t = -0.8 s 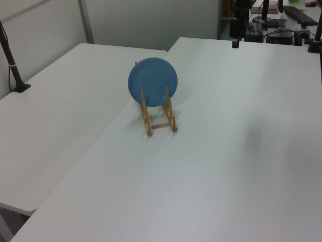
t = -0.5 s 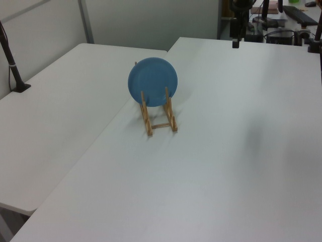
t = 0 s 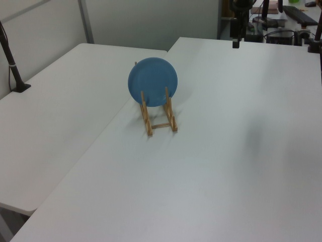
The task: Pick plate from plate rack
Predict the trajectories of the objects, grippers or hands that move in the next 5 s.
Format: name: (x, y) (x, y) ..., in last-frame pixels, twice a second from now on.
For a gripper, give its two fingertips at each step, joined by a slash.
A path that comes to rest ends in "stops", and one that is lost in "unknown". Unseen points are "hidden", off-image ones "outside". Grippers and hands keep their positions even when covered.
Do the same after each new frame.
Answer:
blue plate: (152, 82) (152, 82) (152, 82) (152, 82) (152, 82) (152, 82) (152, 82) (151, 76) (153, 65) (169, 65) (213, 90)
gripper: (242, 38)/(236, 48) (219, 36)/(212, 46) (192, 43)/(185, 57) (178, 55)/(173, 64) (174, 59)/(168, 68) (172, 62)/(167, 69) (170, 64)/(169, 66) (169, 61)/(169, 62) (170, 36)/(169, 36) (180, 50)/(179, 50) (214, 71)/(214, 72)

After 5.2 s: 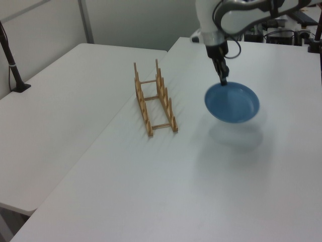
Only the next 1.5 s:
blue plate: (232, 102) (243, 118) (245, 122) (245, 123)
gripper: (224, 84)/(224, 84) (233, 104)/(233, 104) (227, 98)/(232, 103) (225, 60)/(224, 73)

